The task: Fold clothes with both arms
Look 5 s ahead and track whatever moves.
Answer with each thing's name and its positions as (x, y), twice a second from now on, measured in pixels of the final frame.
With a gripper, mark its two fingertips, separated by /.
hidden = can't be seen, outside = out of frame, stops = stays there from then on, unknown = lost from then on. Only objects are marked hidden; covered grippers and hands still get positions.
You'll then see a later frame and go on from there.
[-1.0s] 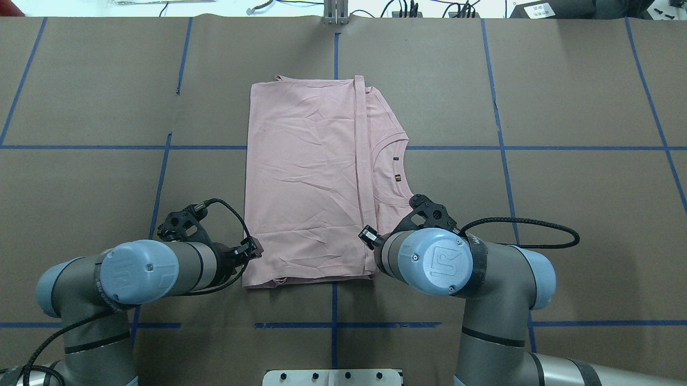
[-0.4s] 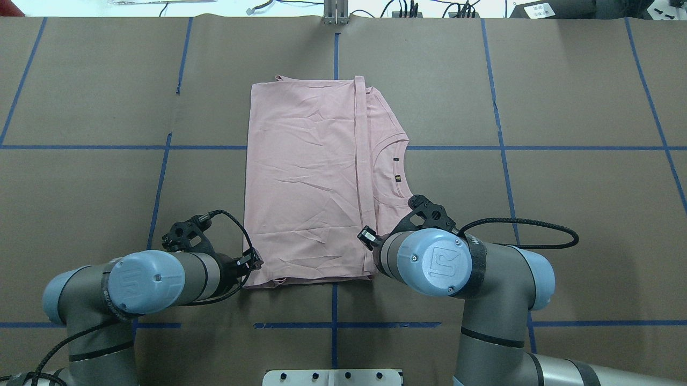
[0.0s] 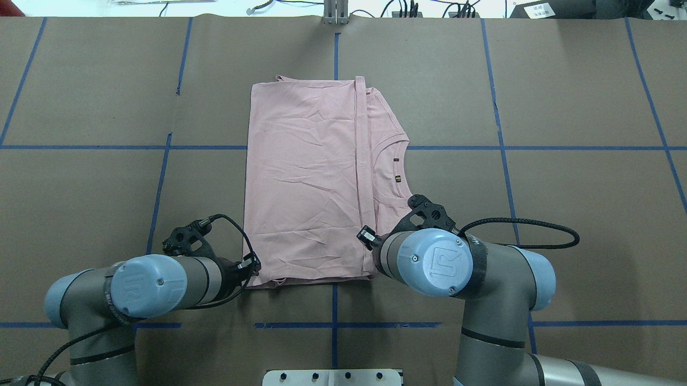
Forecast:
pink shirt: (322, 182) (324, 186) (331, 187) (338, 187) (343, 184) (343, 179) stops
robot's left gripper: (243, 280)/(257, 271) (258, 280)/(258, 280) (262, 299)/(262, 299) (255, 221)/(256, 221) (267, 156)/(267, 155) (269, 140)/(270, 140) (256, 107)/(268, 103) (229, 84)/(259, 73) (147, 79)/(180, 76) (1, 67)/(40, 80) outside
robot's right gripper: (377, 252)/(378, 252) (378, 252)/(379, 252) (389, 285)/(390, 286) (391, 208)/(392, 209) (382, 147)/(383, 148) (385, 137)/(386, 138) (386, 102)/(398, 114) (422, 62)/(449, 88) (508, 59)/(540, 78) (625, 62)/(662, 67) (686, 80)/outside

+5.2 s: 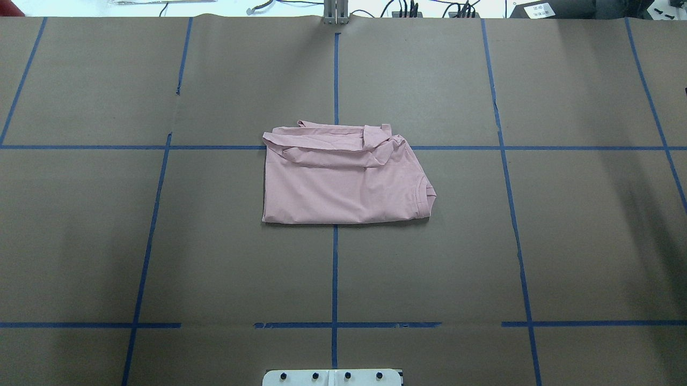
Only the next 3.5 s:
robot's right gripper: outside (685, 117)/outside outside outside outside (684, 143)/outside outside outside

